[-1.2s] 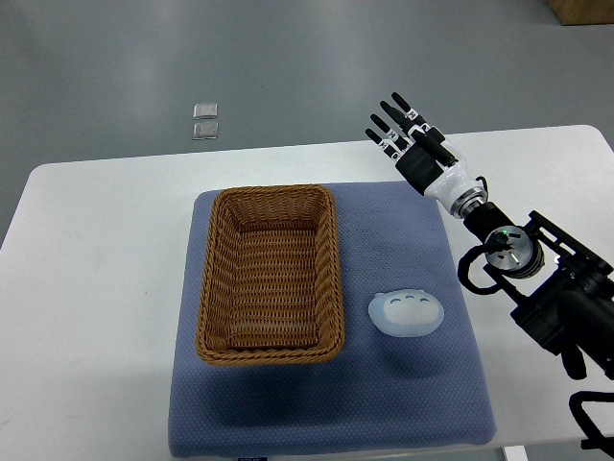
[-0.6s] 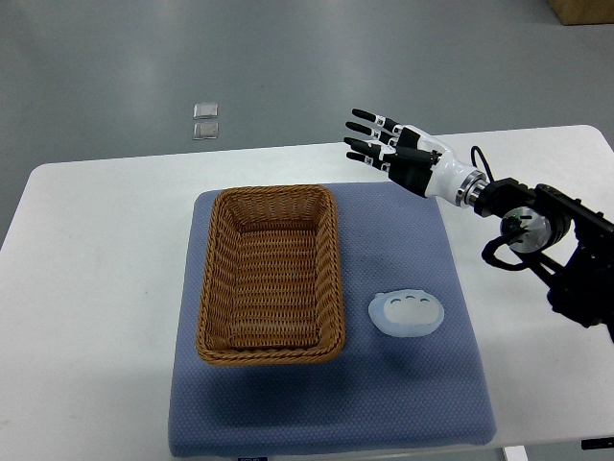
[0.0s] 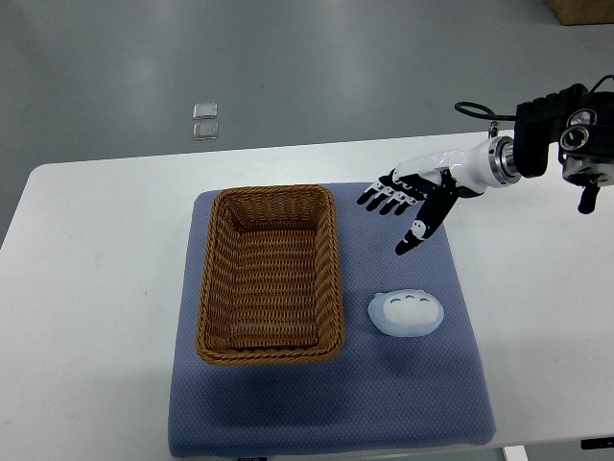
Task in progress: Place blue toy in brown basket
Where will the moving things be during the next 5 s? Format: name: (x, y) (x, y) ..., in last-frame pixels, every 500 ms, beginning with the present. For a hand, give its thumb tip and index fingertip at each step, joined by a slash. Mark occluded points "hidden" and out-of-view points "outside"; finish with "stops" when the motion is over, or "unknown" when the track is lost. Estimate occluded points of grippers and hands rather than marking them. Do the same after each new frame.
light blue plush toy: (406, 313) (406, 313) (406, 313) (406, 313) (404, 310) (406, 255) (334, 240) (251, 244) (258, 252) (266, 261) (266, 259)
black and white robot hand: (398, 252)/(360, 202) (427, 288)/(380, 241) (435, 310)/(389, 263) (425, 331)/(383, 283) (421, 339)/(383, 291) (414, 271)/(397, 231) (341, 253)/(326, 214) (261, 257)/(243, 218) (267, 266)/(249, 228) (278, 277)/(241, 227) (259, 230)/(226, 172)

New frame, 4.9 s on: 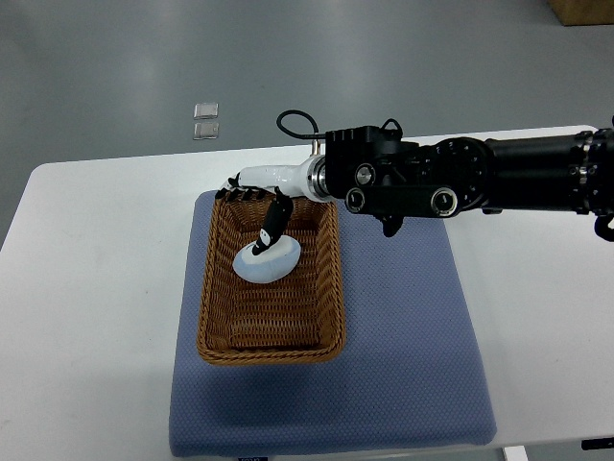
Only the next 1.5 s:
black and white robot hand: (255, 252)/(217, 196) (311, 136)/(297, 81) (392, 98)/(383, 61) (424, 109)/(413, 77)

